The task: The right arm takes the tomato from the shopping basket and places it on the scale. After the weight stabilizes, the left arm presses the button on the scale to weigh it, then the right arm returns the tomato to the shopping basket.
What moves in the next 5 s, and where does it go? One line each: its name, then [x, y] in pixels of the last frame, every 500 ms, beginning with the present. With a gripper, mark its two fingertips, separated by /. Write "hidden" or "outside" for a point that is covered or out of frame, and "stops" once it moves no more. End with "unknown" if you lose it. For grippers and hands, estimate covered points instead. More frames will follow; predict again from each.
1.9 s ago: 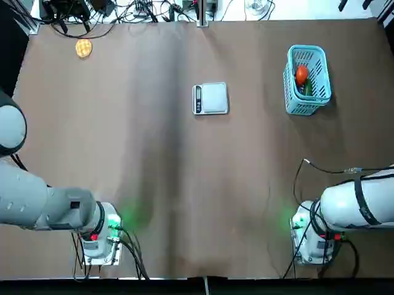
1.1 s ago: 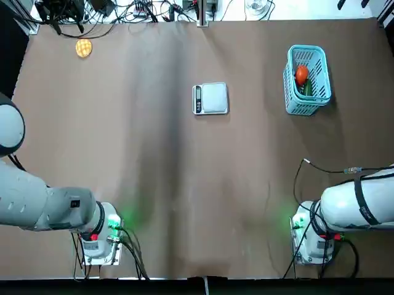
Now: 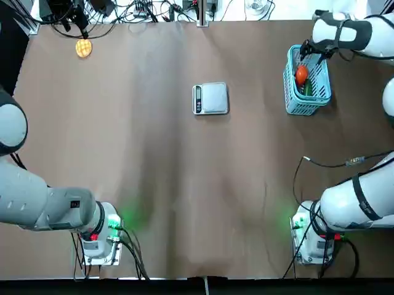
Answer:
red tomato: [302, 75] [302, 75] [302, 75] [302, 75] [301, 75] [304, 68] [308, 59] [286, 60] [254, 68] [234, 79] [222, 86]
left gripper: [68, 31]/[86, 37] [83, 36]/[86, 37] [89, 41]/[92, 41] [94, 45]/[97, 43] [97, 46]/[100, 45] [98, 48]/[101, 46] [98, 48]/[102, 47] [101, 49]/[105, 48] stops
right gripper: [301, 60]/[319, 63] [297, 67]/[314, 72] [295, 69]/[310, 76] [294, 71]/[309, 78] [295, 72]/[306, 77] [299, 65]/[309, 71] [302, 55]/[315, 60] [280, 56]/[293, 59] [248, 64]/[261, 68] [231, 74]/[241, 81] [219, 82]/[228, 88]

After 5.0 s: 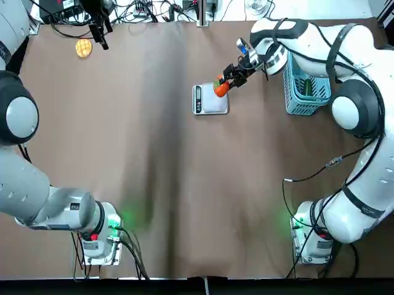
left gripper: [104, 50]/[108, 49] [108, 51]/[112, 50] [109, 52]/[113, 50] [110, 52]/[114, 51] [113, 54]/[116, 53] [115, 56]/[119, 55] [126, 60]/[130, 59] [150, 66]/[153, 65] [170, 73]/[173, 73] [181, 83]/[184, 83] [190, 92]/[193, 92]
right gripper: [219, 82]/[228, 88] [217, 85]/[226, 90] [217, 85]/[225, 90] [217, 85]/[226, 90] [219, 84]/[227, 89] [220, 84]/[229, 89] [221, 84]/[230, 89] [222, 82]/[231, 87] [229, 73]/[238, 78] [256, 46]/[261, 48] [284, 22]/[287, 22]

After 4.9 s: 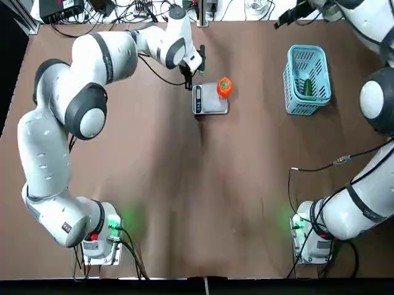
left gripper: [188, 90]/[191, 90] [193, 97]/[196, 97] [197, 110]/[200, 110] [197, 112]/[200, 112] [197, 112]/[200, 112] [197, 112]/[200, 112] [197, 101]/[200, 101] [185, 81]/[188, 81] [166, 59]/[169, 59] [140, 47]/[144, 46] [115, 43]/[119, 41]
right gripper: [275, 26]/[278, 27] [306, 12]/[311, 10] [311, 20]/[332, 18] [316, 22]/[339, 22] [323, 19]/[347, 19] stops

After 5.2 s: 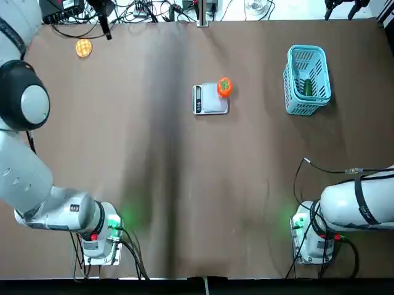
left gripper: [108, 40]/[111, 39] [98, 35]/[102, 34] [92, 25]/[97, 25] [74, 21]/[91, 25] [56, 24]/[81, 25] [50, 30]/[74, 28] [59, 30]/[83, 28] [65, 28]/[90, 28] stops
right gripper: [326, 20]/[350, 20] [326, 20]/[350, 20] [326, 20]/[350, 20] [326, 20]/[350, 20] [278, 34]/[294, 41] [237, 54]/[247, 66] [234, 70]/[240, 81] [231, 77]/[236, 87] [226, 82]/[231, 93] [224, 84]/[229, 94] [225, 80]/[230, 89]

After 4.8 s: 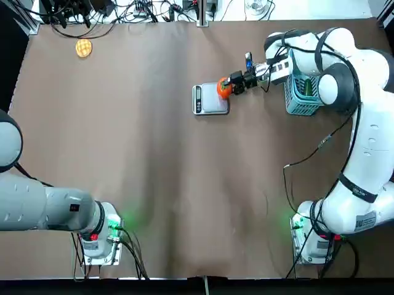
red tomato: [225, 88] [229, 78] [234, 68] [255, 51] [292, 43] [309, 52] [307, 67] [304, 76] stops
right gripper: [223, 84]/[227, 93] [227, 74]/[233, 83] [232, 64]/[239, 72] [251, 47]/[262, 53] [286, 40]/[298, 42] [303, 49]/[316, 51] [301, 64]/[313, 65] [299, 73]/[311, 74] [298, 74]/[311, 76] [297, 75]/[311, 76] [298, 69]/[315, 70]

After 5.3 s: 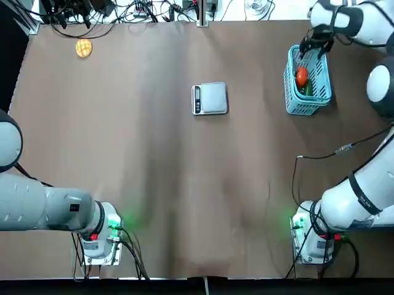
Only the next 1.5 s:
left gripper: [65, 28]/[89, 28] [62, 26]/[87, 25] [60, 24]/[85, 23] [58, 23]/[83, 22]

